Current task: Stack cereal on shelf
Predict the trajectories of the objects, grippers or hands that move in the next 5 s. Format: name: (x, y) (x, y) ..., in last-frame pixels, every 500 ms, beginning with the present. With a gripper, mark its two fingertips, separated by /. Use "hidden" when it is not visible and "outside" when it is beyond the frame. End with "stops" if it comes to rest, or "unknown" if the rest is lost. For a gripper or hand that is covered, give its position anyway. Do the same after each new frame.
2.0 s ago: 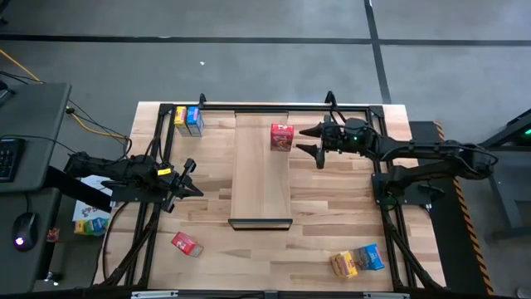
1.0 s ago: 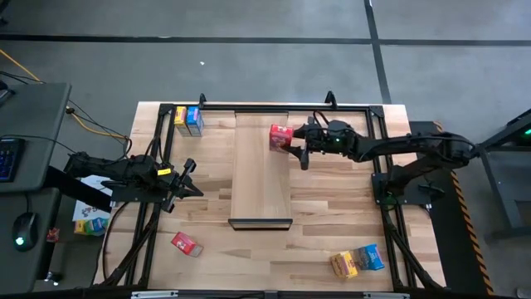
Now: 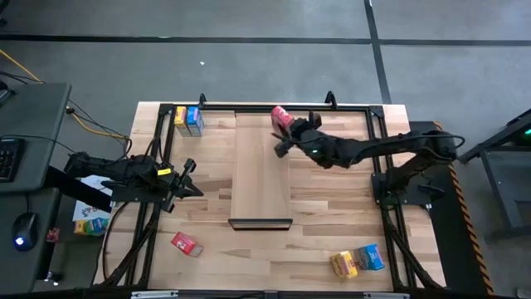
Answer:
robot's right gripper: (279, 123)/(286, 118) (277, 120)/(285, 117) (276, 123)/(284, 119) (275, 122)/(283, 119) (275, 121)/(286, 117) (272, 126)/(285, 120) (270, 131)/(283, 124) (273, 137)/(285, 130) (309, 157)/(319, 147) (311, 172)/(318, 160) (311, 157)/(315, 143)

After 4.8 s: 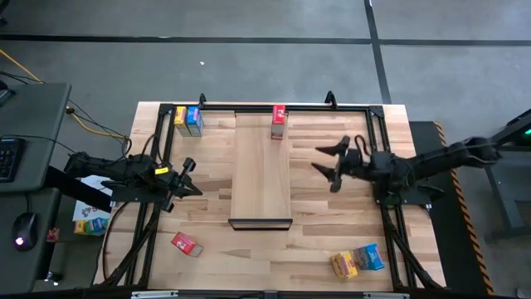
robot's left gripper: (202, 194)/(202, 194) (192, 182)/(192, 182) (205, 167)/(200, 180) (216, 179)/(207, 199) (209, 223)/(199, 242) (197, 239)/(187, 258) (195, 235)/(186, 254) (192, 232)/(184, 251) (193, 237)/(184, 254) (194, 237)/(185, 252) (195, 244)/(190, 252)

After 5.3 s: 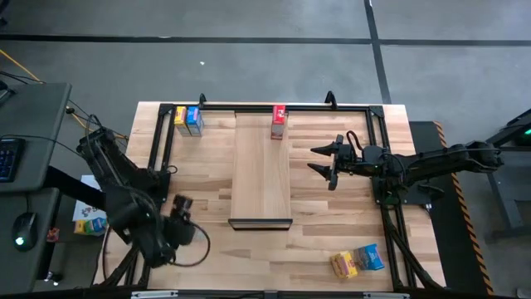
red cereal box: (188, 234) (224, 160) (244, 131) (254, 131) stops
robot's left gripper: (194, 221)/(190, 232) (222, 138)/(225, 149) (240, 115)/(244, 123) (248, 128)/(251, 136) (250, 123)/(254, 133) (249, 119)/(254, 131) (241, 109)/(246, 123) (233, 124)/(233, 125) (244, 118)/(244, 118) (245, 131)/(245, 131) (248, 141)/(248, 141)

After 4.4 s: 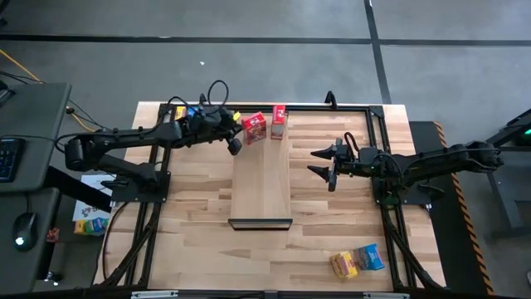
robot's left gripper: (244, 128)/(244, 128) (248, 139)/(248, 139) (251, 150)/(251, 150) (254, 147)/(254, 147) (252, 136)/(252, 136) (252, 142)/(252, 142) (247, 131)/(247, 131) (248, 131)/(248, 131) (235, 145)/(235, 145) (230, 153)/(230, 153) (230, 152)/(230, 152)
robot's right gripper: (307, 166)/(310, 154) (307, 166)/(310, 154) (307, 167)/(310, 154) (308, 166)/(311, 154) (308, 165)/(311, 153) (308, 166)/(311, 154) (308, 166)/(311, 154) (308, 166)/(311, 154) (308, 166)/(311, 154) (309, 173)/(315, 163) (343, 220)/(355, 212)

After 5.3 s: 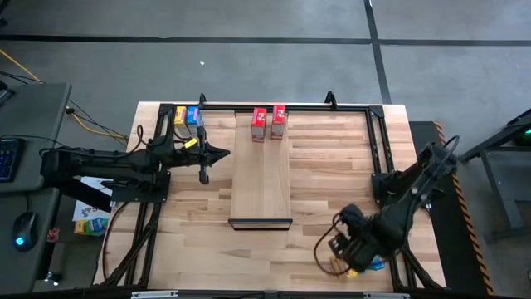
yellow cereal box: (344, 265) hidden hidden hidden hidden hidden (272, 150) (270, 147) (268, 142) (270, 145) (272, 145)
robot's right gripper: (341, 241)/(354, 233) (340, 259)/(354, 252) (341, 263)/(355, 255) (340, 268)/(346, 261) (319, 240)/(322, 235) (288, 169)/(290, 164) (281, 158)/(283, 153) (279, 156)/(283, 150) (274, 151)/(283, 141) (273, 159)/(282, 149) (280, 160)/(288, 149)

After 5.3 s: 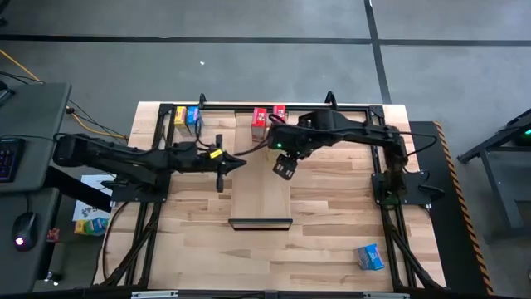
yellow cereal box: (272, 145) (272, 145) (272, 145) (272, 145) (272, 145) (273, 145) (273, 144) (271, 146) (267, 150) (262, 155) (260, 155)
robot's left gripper: (247, 162)/(247, 162) (254, 162)/(254, 162) (259, 153)/(259, 153) (263, 147)/(263, 147) (264, 148)/(264, 148) (263, 146)/(263, 146) (265, 147)/(265, 147) (265, 147)/(265, 147) (265, 152)/(265, 152) (239, 149)/(239, 149) (236, 150)/(236, 150)
robot's right gripper: (283, 161)/(290, 149) (312, 161)/(319, 149) (309, 156)/(316, 147) (305, 151)/(306, 150) (289, 150)/(289, 150) (281, 154)/(281, 154) (280, 152)/(280, 152) (279, 153)/(279, 153) (277, 149)/(277, 149) (299, 151)/(299, 151) (288, 156)/(288, 156)

